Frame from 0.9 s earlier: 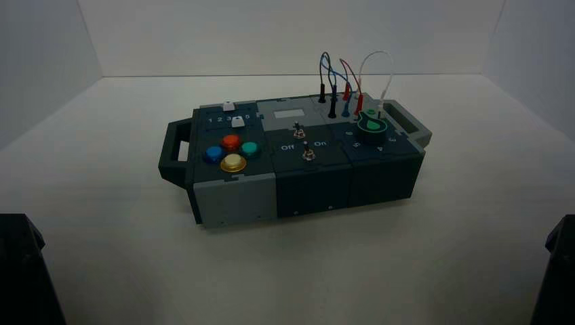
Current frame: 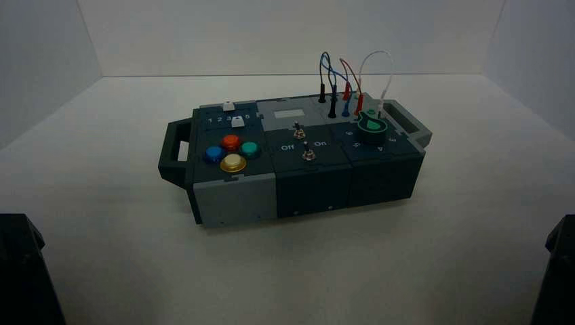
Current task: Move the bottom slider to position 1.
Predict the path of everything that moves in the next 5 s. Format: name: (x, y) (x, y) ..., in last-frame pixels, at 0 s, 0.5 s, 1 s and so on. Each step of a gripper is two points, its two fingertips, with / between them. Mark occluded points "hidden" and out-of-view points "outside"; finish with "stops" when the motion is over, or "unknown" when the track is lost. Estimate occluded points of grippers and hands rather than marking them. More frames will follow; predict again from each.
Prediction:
white slider knob: (228, 106) (228, 106) (228, 106) (228, 106) (228, 106) (228, 106) (228, 106) (226, 106) (222, 106) (215, 107) (211, 108)
left gripper: outside outside outside outside (226, 52)/(229, 51) (236, 86)/(239, 85) (243, 104)/(247, 103) (239, 109)/(243, 108) (231, 109)/(234, 108) (223, 109)/(226, 108) (229, 107)/(232, 106)

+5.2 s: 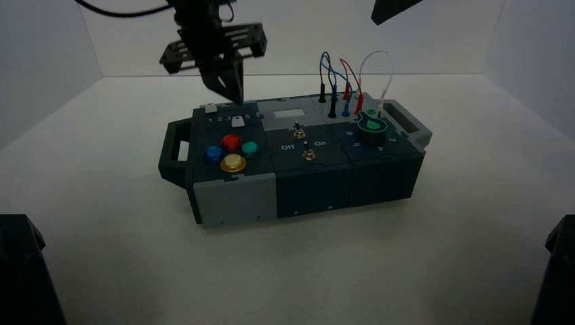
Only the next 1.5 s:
left gripper: (240, 105)/(243, 104) (236, 112)/(240, 111) (225, 113)/(229, 113) (221, 115)/(225, 114)

